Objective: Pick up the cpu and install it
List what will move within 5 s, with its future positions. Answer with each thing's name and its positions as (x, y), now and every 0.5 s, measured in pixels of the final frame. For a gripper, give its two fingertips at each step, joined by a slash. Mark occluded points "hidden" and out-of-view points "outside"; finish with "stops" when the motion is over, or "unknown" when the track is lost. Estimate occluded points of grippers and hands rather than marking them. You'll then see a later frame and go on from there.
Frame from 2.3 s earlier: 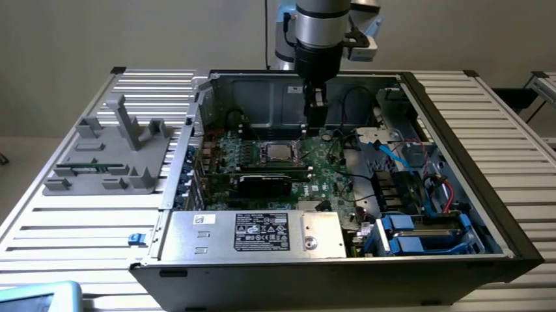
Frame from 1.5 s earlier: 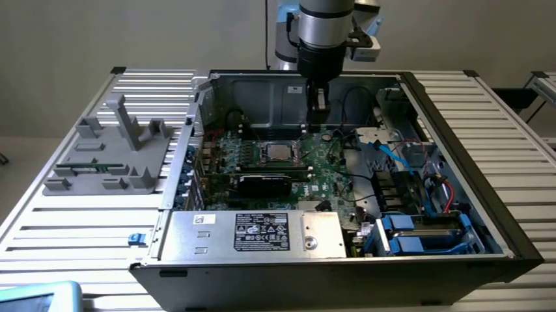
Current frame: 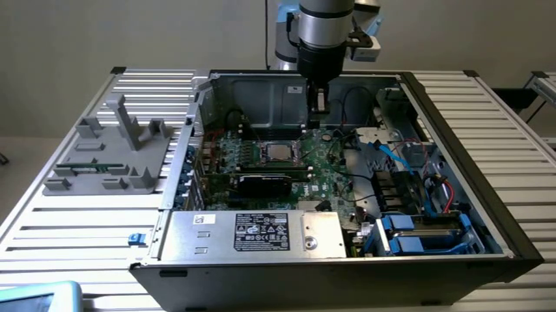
gripper: (313, 127)/(313, 127) (313, 127)/(313, 127) (313, 127)/(313, 127) (318, 127)/(318, 127) (323, 127)/(323, 126) (325, 128)/(325, 128) (327, 131)/(327, 131) (330, 134)/(330, 134) (330, 136)/(330, 136) (329, 137)/(329, 136) (325, 136)/(325, 136)

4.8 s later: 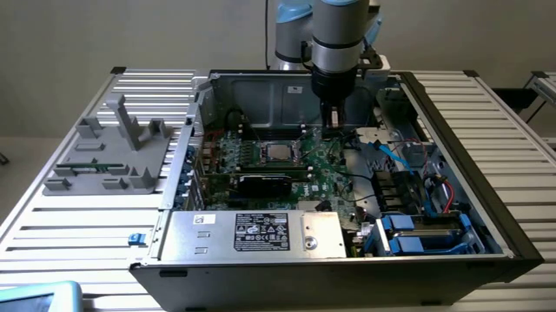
metal CPU socket locking lever: (307, 152) (300, 146) (296, 144) (293, 145) (290, 147) (286, 148) (284, 150) (282, 152) (281, 156) (280, 159) (279, 160)
gripper: (328, 137)/(328, 136) (320, 136)/(320, 135) (310, 135)/(310, 134) (301, 135)/(301, 134) (290, 135)/(290, 134) (280, 136)/(280, 135) (275, 137)/(275, 137) (271, 140)/(271, 139) (269, 144)/(269, 143) (268, 146)/(268, 145) (266, 148)/(266, 147)

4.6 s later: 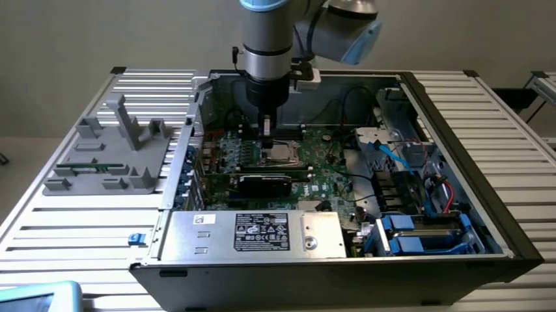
gripper: (267, 147)/(267, 146) (266, 148)/(266, 148) (265, 149)/(265, 148) (264, 149)/(264, 148) (264, 150)/(264, 150) (263, 151)/(263, 150) (263, 152)/(263, 151) (260, 152)/(260, 151) (256, 151)/(256, 150) (253, 147)/(253, 146) (252, 142)/(252, 141)

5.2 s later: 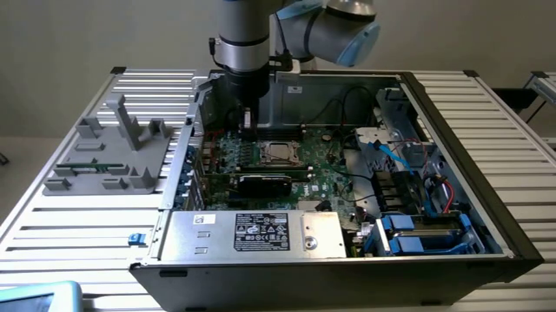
gripper: (252, 140)/(252, 140) (252, 137)/(252, 137) (252, 137)/(252, 136) (250, 134)/(251, 134) (249, 130)/(249, 129) (249, 126)/(249, 125) (249, 122)/(249, 121) (248, 118)/(248, 118) (246, 116)/(246, 116) stops

